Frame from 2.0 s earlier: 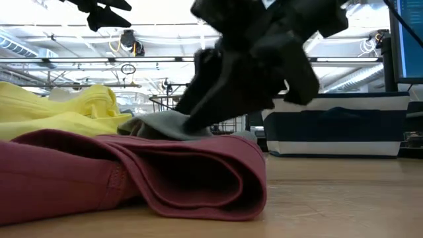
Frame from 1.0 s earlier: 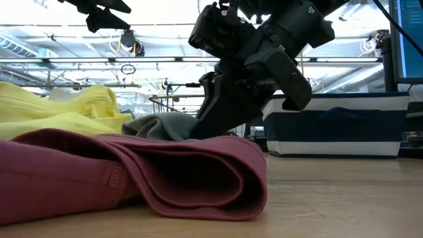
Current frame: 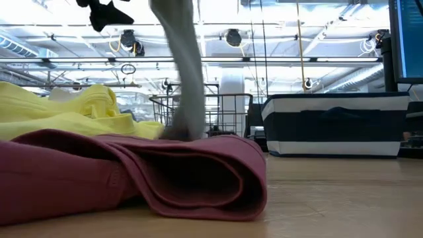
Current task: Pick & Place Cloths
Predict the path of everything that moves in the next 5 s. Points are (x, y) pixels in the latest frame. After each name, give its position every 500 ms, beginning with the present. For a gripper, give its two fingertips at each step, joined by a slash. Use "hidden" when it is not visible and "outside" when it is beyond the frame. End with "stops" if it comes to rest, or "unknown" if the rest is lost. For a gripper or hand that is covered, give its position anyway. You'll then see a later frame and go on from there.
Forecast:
gray sock: (183, 63) (194, 33) (196, 13) (192, 15) (188, 16) (207, 18) (202, 20) (210, 22) (207, 25) (195, 30) (176, 45)
robot's left gripper: (134, 21)/(130, 1) outside outside outside outside outside outside outside outside outside outside

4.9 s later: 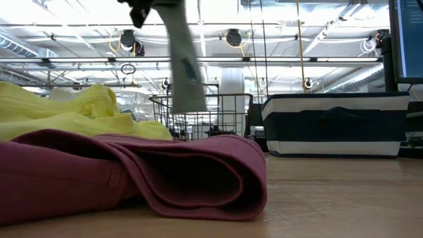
gray sock: (182, 48) (154, 33) (126, 34) (117, 56) (114, 81) (116, 100) (117, 112) (118, 113) hidden hidden hidden
robot's left gripper: outside outside (126, 5)/(126, 5) (112, 33)/(112, 33) (114, 61)/(114, 61) (105, 92)/(105, 92) (105, 108)/(106, 108) (102, 111)/(111, 112) (98, 93)/(113, 93) (111, 71)/(121, 64) (119, 50)/(121, 39)
robot's right gripper: outside (235, 19)/(230, 21) (265, 40)/(258, 42) (288, 64)/(278, 65) (285, 82)/(275, 81) (284, 81)/(275, 81) (284, 81)/(274, 80) (284, 81)/(274, 80) (281, 79)/(272, 79) stops

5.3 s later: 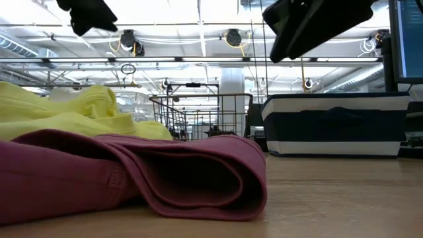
maroon garment: (129, 175) (129, 175) (129, 175) (129, 175) (129, 175) (120, 175) (120, 173) (143, 121) (167, 38) (173, 13) (178, 14)
robot's left gripper: (118, 30)/(117, 21) outside outside outside outside (118, 7)/outside (118, 7)/outside outside outside outside outside
robot's right gripper: (282, 67)/(269, 69) (263, 34)/(247, 40) (241, 41)/(223, 46) (212, 115)/(184, 106) (212, 123)/(190, 119) (217, 192)/(195, 177) (216, 205)/(207, 197) (196, 101)/(196, 101) outside outside outside

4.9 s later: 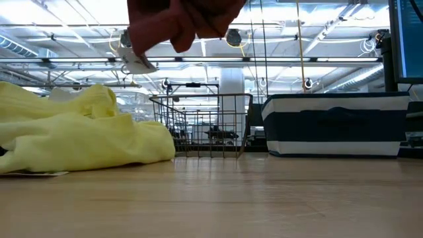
maroon garment: (182, 13) (162, 19) (163, 27) (175, 26) (191, 18) (205, 40) (215, 79) (215, 103) (216, 124) (219, 134) (220, 139)
robot's left gripper: outside outside outside (197, 10)/(197, 8) outside (213, 21)/(213, 20) (223, 70)/(224, 69) (223, 101)/(224, 100) (224, 112)/(225, 111) (220, 116)/(227, 114) (215, 71)/(225, 63)
robot's right gripper: outside outside outside outside/(236, 7) (333, 3)/(326, 5) (371, 4)/(371, 4) (383, 28)/(383, 28) (383, 29)/(383, 29) (383, 27)/(383, 27) (382, 21)/(382, 21) (381, 20)/(381, 20)

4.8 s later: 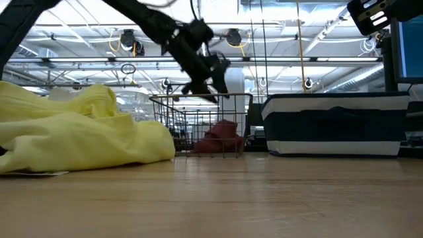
black garment: (2, 151) (2, 151) (2, 151) (2, 151) (2, 151) (2, 151) (2, 151) (2, 151) (2, 151) (3, 113) (32, 53)
robot's left gripper: (218, 100)/(229, 95) (194, 43)/(200, 32) (111, 30)/(112, 23) outside outside outside outside outside outside outside outside
robot's right gripper: (381, 20)/(381, 20) (382, 20)/(382, 20) (382, 19)/(382, 19) (382, 19)/(382, 19) (381, 19)/(381, 19) (381, 19)/(381, 19) (382, 19)/(382, 19) (382, 18)/(382, 18) (382, 18)/(382, 18) outside outside

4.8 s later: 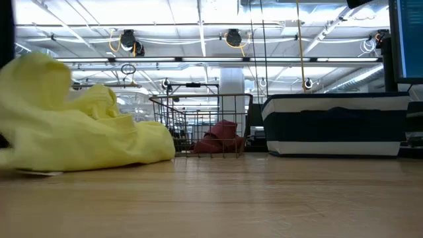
black garment: (4, 63) (73, 38) (143, 13) (204, 5) (259, 10) (238, 10) (231, 16) (211, 18) (203, 21) (213, 24) (206, 41)
robot's left gripper: outside outside outside outside outside outside outside outside outside outside (45, 16)/(43, 14)
robot's right gripper: outside outside outside outside outside outside outside outside outside outside (204, 16)/(204, 16)

